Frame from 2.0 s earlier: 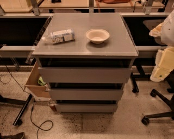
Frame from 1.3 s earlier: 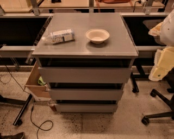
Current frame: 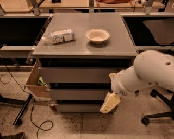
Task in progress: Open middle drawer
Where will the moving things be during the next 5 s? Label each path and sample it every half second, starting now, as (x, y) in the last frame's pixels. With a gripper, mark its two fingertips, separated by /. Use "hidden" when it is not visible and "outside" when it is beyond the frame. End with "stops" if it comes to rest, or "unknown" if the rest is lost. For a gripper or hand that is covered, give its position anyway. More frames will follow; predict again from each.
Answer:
robot gripper with yellow fingers: (102, 111)/(110, 75) (93, 111)/(104, 79) (90, 111)/(103, 80) (91, 109)/(102, 80) (93, 107)/(101, 83) (93, 109)/(101, 85) (94, 111)/(101, 86) (94, 109)/(101, 86) (94, 108)/(101, 86) (95, 107)/(101, 86) (97, 107)/(103, 89)

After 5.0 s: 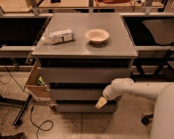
gray middle drawer: (86, 92) (86, 92) (86, 92) (86, 92) (86, 92) (86, 92) (86, 93) (85, 97) (85, 99) stops
robot gripper with yellow fingers: (97, 107)/(103, 89) (96, 106)/(103, 87) (94, 105)/(103, 85) (94, 105)/(101, 85) (94, 106)/(100, 86) (95, 106)/(101, 89) (97, 103)/(100, 96) (98, 105)/(100, 98) (99, 107)/(101, 99) (99, 108)/(102, 100) (100, 110)/(104, 100)

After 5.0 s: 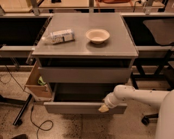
gray middle drawer: (85, 99) (85, 99) (85, 100) (85, 100) (85, 100) (85, 102) (85, 105) (85, 105) (85, 105) (85, 105) (85, 106)
robot gripper with yellow fingers: (100, 110)/(104, 100) (100, 119)/(107, 98) (101, 122)/(107, 99) (102, 123)/(107, 101) (104, 125)/(107, 103) (105, 124)/(106, 107) (106, 127)/(107, 110) (107, 128)/(107, 109) (108, 130)/(108, 111) (109, 138)/(109, 112) (110, 135)/(110, 115)

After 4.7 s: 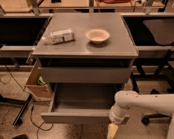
gray middle drawer: (85, 105) (85, 107) (85, 109) (85, 111) (85, 110) (85, 110) (85, 110) (85, 110) (85, 110) (85, 111) (85, 113)
robot gripper with yellow fingers: (110, 138)/(109, 112) (110, 133)/(110, 117) (110, 132)/(110, 121) (111, 133)/(111, 125) (112, 137)/(113, 123) (114, 138)/(114, 122) (115, 138)/(114, 121) (115, 138)/(114, 122) (116, 138)/(113, 124) (115, 138)/(113, 126) (116, 138)/(114, 129)

